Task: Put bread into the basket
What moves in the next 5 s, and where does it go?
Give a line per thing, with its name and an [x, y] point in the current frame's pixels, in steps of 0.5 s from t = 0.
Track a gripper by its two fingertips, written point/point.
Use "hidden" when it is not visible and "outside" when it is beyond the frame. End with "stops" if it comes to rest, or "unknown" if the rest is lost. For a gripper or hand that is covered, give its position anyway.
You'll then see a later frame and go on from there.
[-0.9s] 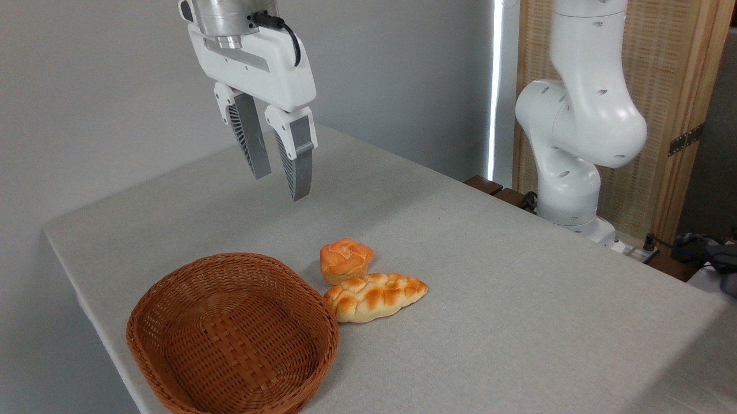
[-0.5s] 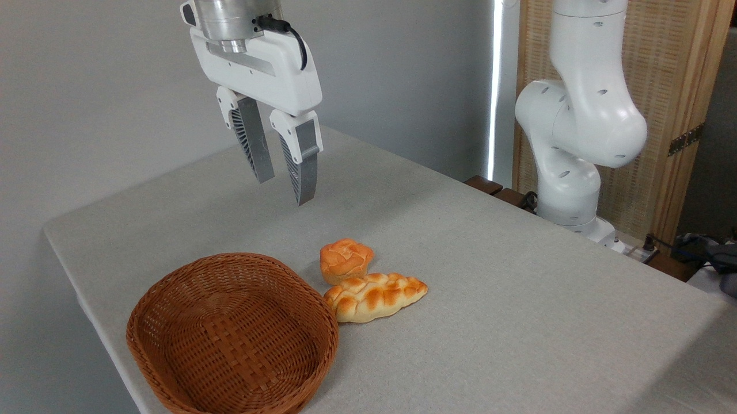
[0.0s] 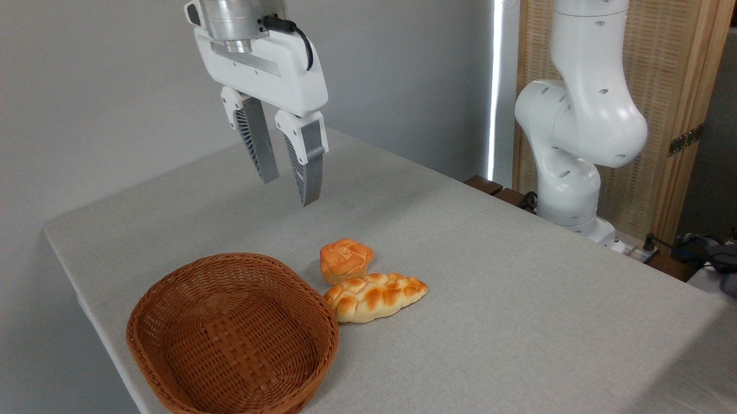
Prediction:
round orange bread roll: [347, 261] [347, 261] [347, 261] [347, 261] [347, 261] [347, 262] [347, 262] [348, 261] [331, 234] [275, 247] [227, 280]
robot gripper: [271, 181]/[311, 204] [307, 187]/[336, 212] [324, 221]/[345, 249] [332, 237]/[349, 267] [336, 247]/[351, 276] [341, 259]/[348, 275] [341, 259]/[348, 274] [341, 256]/[348, 271] [323, 227]/[334, 241] [265, 236]/[278, 253] [219, 268]/[231, 286]

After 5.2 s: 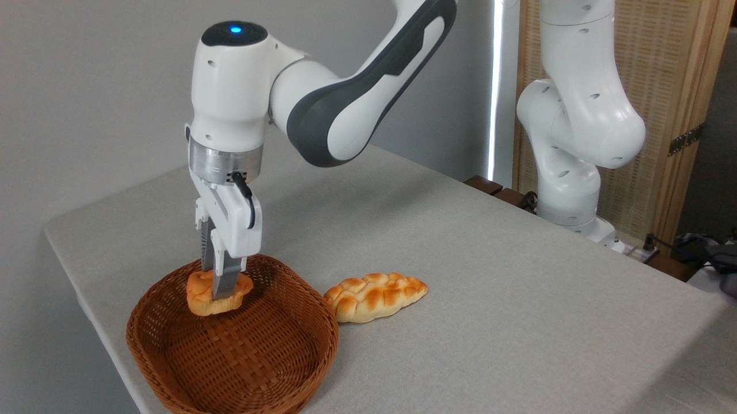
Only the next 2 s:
round orange bread roll: [218, 291] [213, 293] [199, 302] [207, 306] [213, 309]
robot gripper: [211, 279]/[222, 298] [205, 283]/[217, 301] [201, 274]/[219, 308] [238, 231]/[264, 264] [267, 197]/[299, 229]

